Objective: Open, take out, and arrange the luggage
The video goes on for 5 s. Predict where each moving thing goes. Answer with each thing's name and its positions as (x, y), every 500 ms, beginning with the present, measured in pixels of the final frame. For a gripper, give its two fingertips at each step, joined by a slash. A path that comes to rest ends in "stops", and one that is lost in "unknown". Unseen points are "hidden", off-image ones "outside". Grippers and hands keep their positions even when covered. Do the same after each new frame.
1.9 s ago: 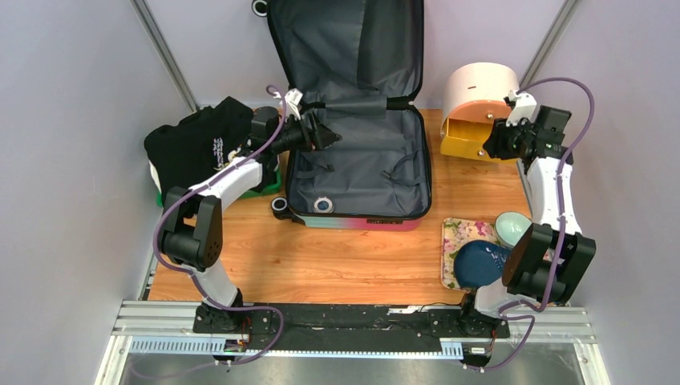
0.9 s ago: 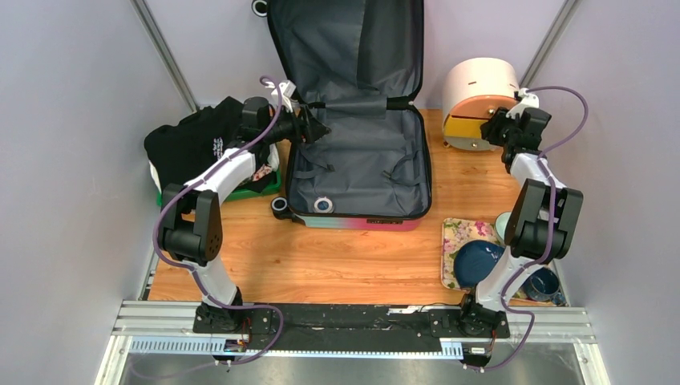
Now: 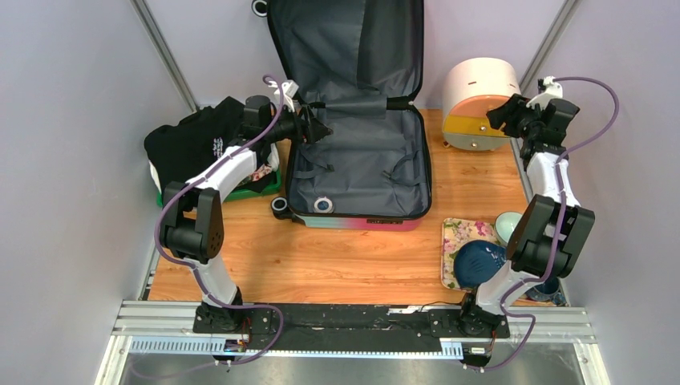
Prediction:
small round blue jar: (323, 205) (323, 205) (323, 205) (323, 205) (323, 205) (323, 205) (323, 205) (323, 205) (323, 205) (324, 200) (329, 181)
orange drawer: (482, 106) (482, 106) (482, 107) (486, 114) (489, 119) stops
robot's left gripper: (317, 128)/(332, 130) (316, 133)/(331, 135) (315, 134)/(331, 137) (323, 138)/(337, 145) (326, 146)/(340, 153) (319, 148)/(333, 154) (311, 153)/(326, 157) (306, 150)/(320, 152) (317, 168)/(326, 182) (322, 192)/(325, 214) (325, 197)/(328, 214)
robot's right gripper: (488, 113)/(503, 117) (488, 109)/(499, 114) (490, 109)/(493, 111) (491, 126)/(495, 128) (484, 130)/(504, 136) (404, 155)/(414, 142) (380, 210)/(381, 201) (364, 216)/(365, 206) (356, 205)/(358, 198) (375, 199)/(379, 192) (375, 200)/(379, 192)

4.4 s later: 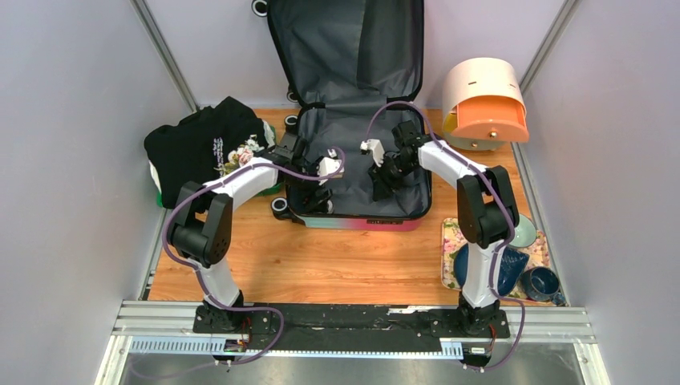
small round blue jar: (323, 205) (328, 187) (333, 168) (338, 149) (341, 147) (343, 145) (346, 144) (355, 158) (355, 164) (357, 167) (375, 165)
robot's left gripper: (324, 190)/(328, 212) (324, 197)/(327, 215) (326, 186)/(332, 201) (339, 146)/(343, 154) (345, 136)/(345, 136) (351, 136)/(349, 134) (353, 143)/(350, 144) (361, 159)/(357, 159) (361, 165)/(357, 164) (362, 168)/(358, 168) (343, 143)/(341, 143)
robot's right gripper: (373, 200)/(377, 193) (375, 199)/(379, 192) (377, 196)/(383, 187) (385, 162)/(393, 140) (362, 150)/(373, 123) (344, 148)/(356, 115) (350, 162)/(357, 128) (365, 169)/(363, 136) (360, 173)/(356, 153) (360, 168)/(358, 161) (378, 170)/(377, 162)

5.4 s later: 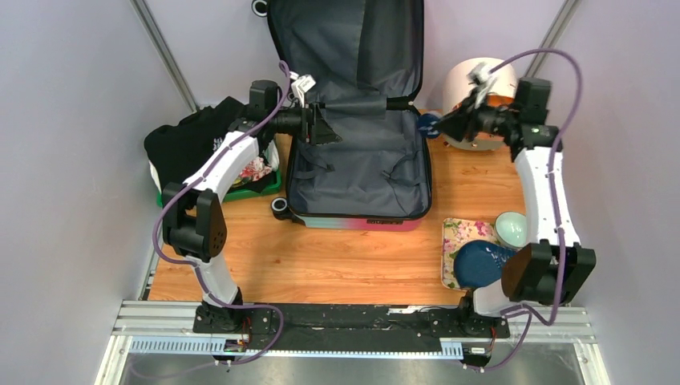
small round blue jar: (429, 126) (510, 89) (502, 98) (490, 108) (487, 111) (489, 114) (490, 116) (490, 115) hidden hidden hidden
orange drawer: (490, 120) (490, 120) (490, 120) (490, 120) (490, 120) (490, 120) (490, 120) (489, 119) (486, 113) (482, 108) (480, 104)
robot's left gripper: (333, 134)/(342, 139) (335, 137)/(345, 143) (334, 143)/(344, 148) (333, 143)/(344, 148) (332, 145)/(343, 151) (332, 146)/(343, 151) (331, 145)/(343, 151) (329, 140)/(340, 146) (323, 147)/(335, 153) (317, 148)/(329, 155) (303, 123)/(320, 127)
robot's right gripper: (435, 125)/(439, 121) (515, 88)/(521, 90) (506, 102)/(511, 105) (492, 110)/(497, 113) (490, 109)/(496, 112) (491, 108)/(507, 115) (509, 88)/(528, 93) (492, 132)/(499, 134) (482, 124)/(490, 126) (475, 105)/(484, 107) (467, 100)/(484, 103)

